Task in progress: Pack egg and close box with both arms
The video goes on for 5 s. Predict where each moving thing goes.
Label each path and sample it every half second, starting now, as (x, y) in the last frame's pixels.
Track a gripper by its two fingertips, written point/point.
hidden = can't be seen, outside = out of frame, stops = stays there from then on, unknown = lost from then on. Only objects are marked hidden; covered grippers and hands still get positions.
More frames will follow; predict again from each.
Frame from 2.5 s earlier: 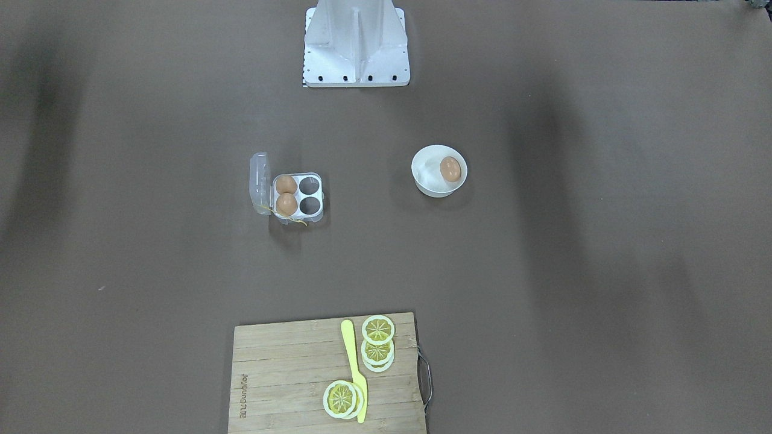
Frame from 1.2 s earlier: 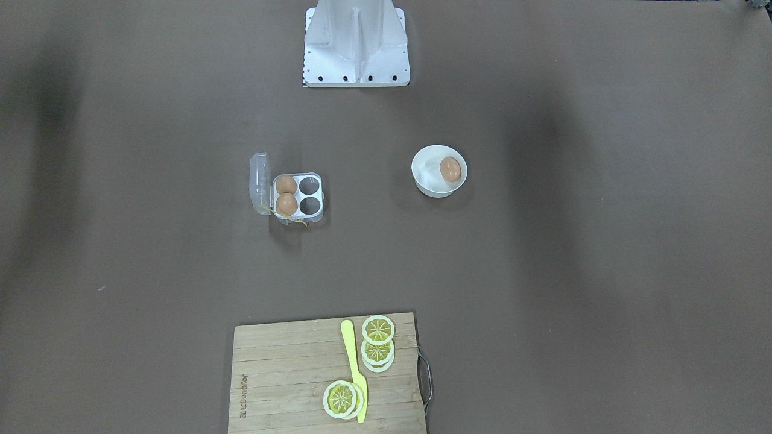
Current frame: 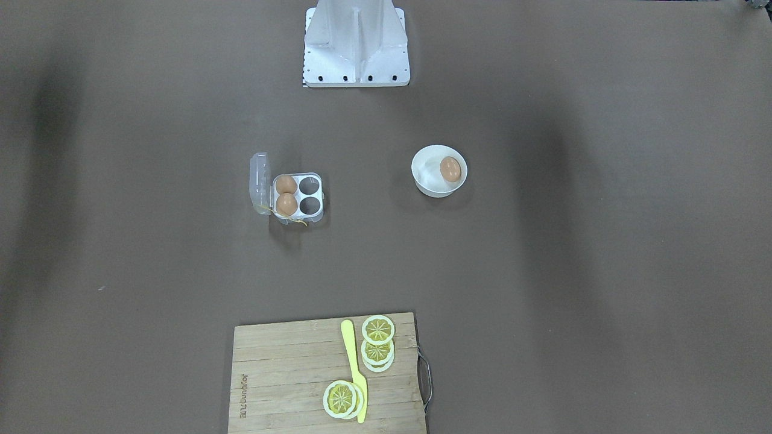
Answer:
robot's left gripper: outside outside/(747, 183) (699, 191)/(656, 178) (596, 174)/(555, 166) (503, 158)/(464, 158) (471, 154)/(432, 159) (465, 163)/(425, 164) (465, 167)/(426, 163) (460, 167)/(422, 163) (459, 168)/(423, 166) (457, 175)/(423, 173)
robot's right gripper: outside (6, 176)/outside (81, 189)/(24, 206) (143, 194)/(87, 206) (177, 196)/(123, 204) (185, 196)/(131, 204) stops

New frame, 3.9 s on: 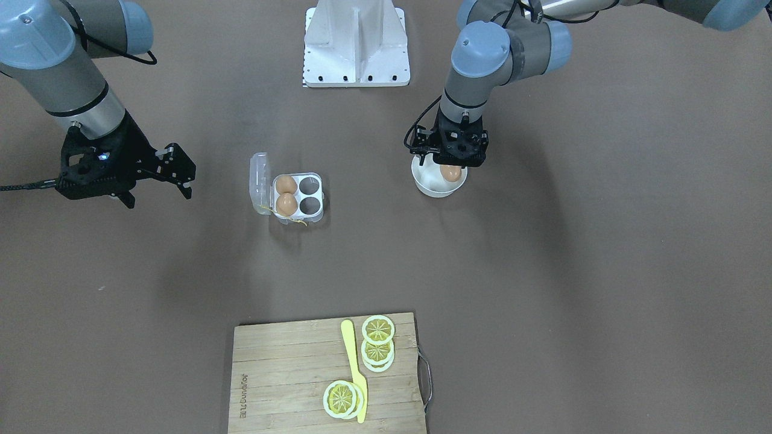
brown egg: (450, 169) (448, 170) (445, 171) (443, 172) (438, 169) (430, 166) (414, 167) (382, 178) (353, 178) (324, 177) (304, 176)
robot's left gripper: (461, 166)/(423, 163) (459, 168)/(422, 165) (458, 173)/(423, 171) (454, 176)/(423, 175) (443, 171)/(424, 170) (440, 169)/(420, 167) (423, 174)/(402, 169) (390, 186)/(370, 176) (346, 195)/(330, 179) (310, 189)/(296, 172) (307, 187)/(294, 169)

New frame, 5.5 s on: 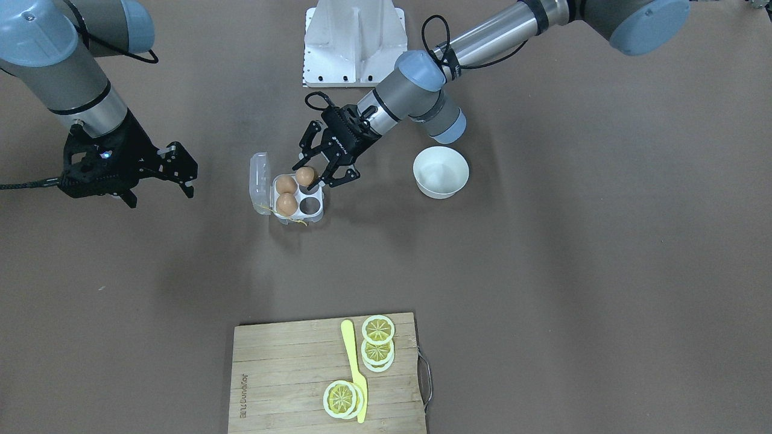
robot's left gripper: (308, 189)/(295, 172) (305, 191)/(293, 175) (305, 191)/(291, 173) (305, 190)/(287, 167) (310, 202)/(291, 181) (355, 215)/(329, 193) (480, 213)/(453, 193) (617, 209)/(598, 198) (736, 219)/(718, 212) outside outside
robot's right gripper: (189, 195)/(137, 203) (190, 195)/(137, 203) (190, 195)/(137, 203) (190, 195)/(137, 203) (191, 194)/(139, 203) (196, 192)/(145, 202) (205, 187)/(172, 194) (205, 186)/(205, 186) (220, 178)/(220, 178) (261, 166)/(261, 166) (304, 153)/(304, 153)

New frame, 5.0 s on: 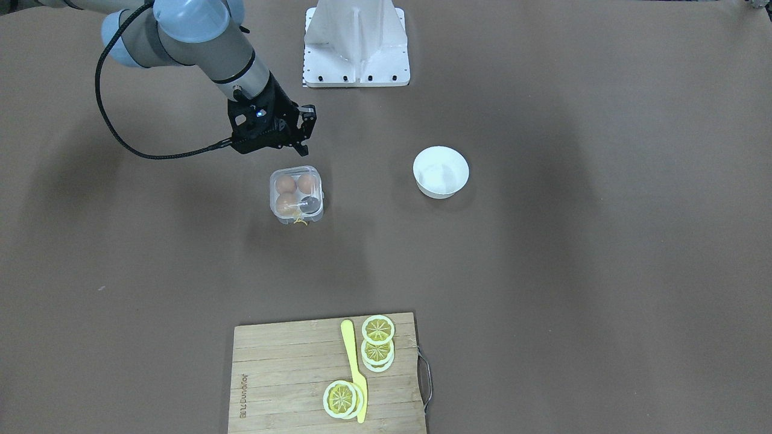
robot's right gripper: (303, 153)/(303, 153) (290, 169)/(285, 170) (235, 198)/(191, 201) (83, 244)/(18, 250) outside outside outside outside stops

